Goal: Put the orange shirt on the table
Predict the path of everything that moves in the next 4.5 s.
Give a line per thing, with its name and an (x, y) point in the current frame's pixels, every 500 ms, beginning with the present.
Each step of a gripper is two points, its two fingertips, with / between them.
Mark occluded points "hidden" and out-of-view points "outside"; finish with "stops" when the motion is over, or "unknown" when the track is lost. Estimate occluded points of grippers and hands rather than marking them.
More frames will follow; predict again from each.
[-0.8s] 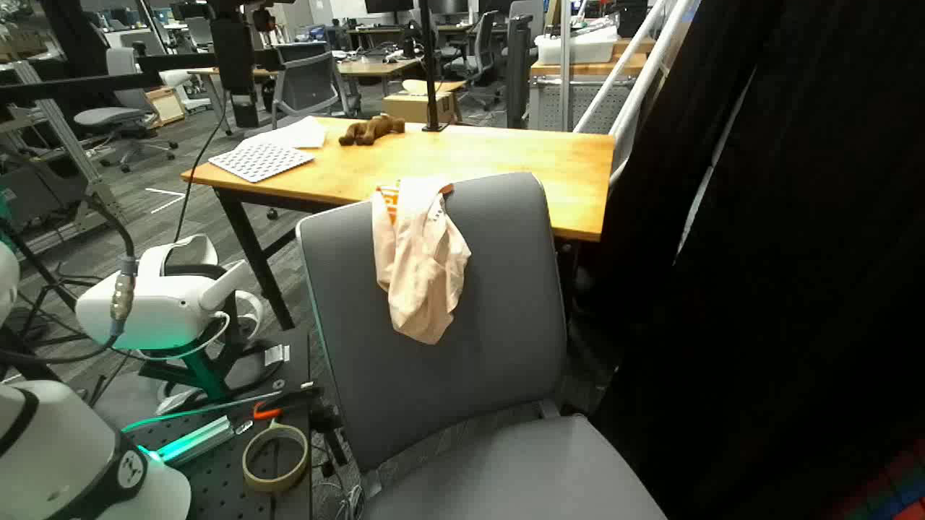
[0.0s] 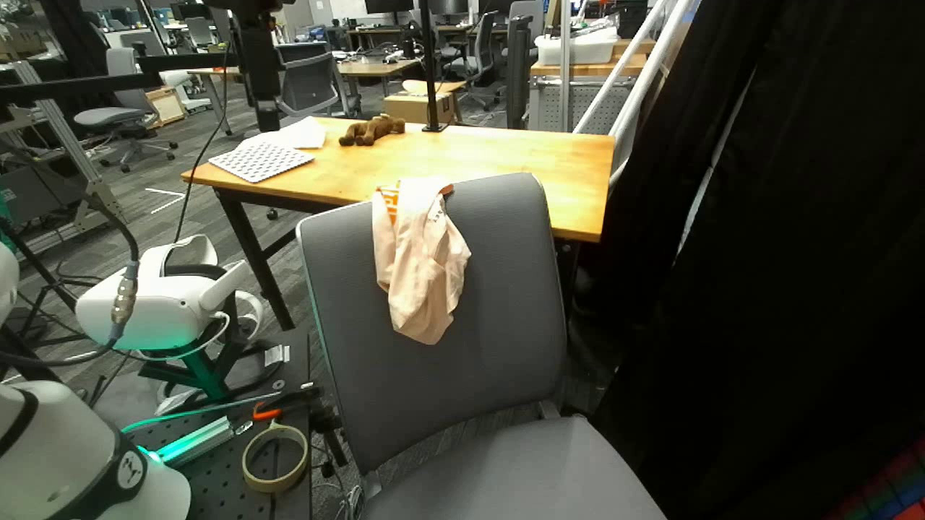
pale orange shirt: (421, 257) (421, 257) (421, 257) (424, 252) (429, 245) (405, 172) (404, 94) (431, 113) (443, 160) (445, 183)
gripper: (272, 131)/(260, 109) (374, 157)/(336, 142) (410, 188)/(367, 172) (429, 213)/(390, 197) (432, 199)/(417, 194) (400, 119)/(391, 120) (386, 24)/(377, 28) (439, 44)/(429, 48) (448, 44)/(428, 51) (448, 44)/(428, 51)

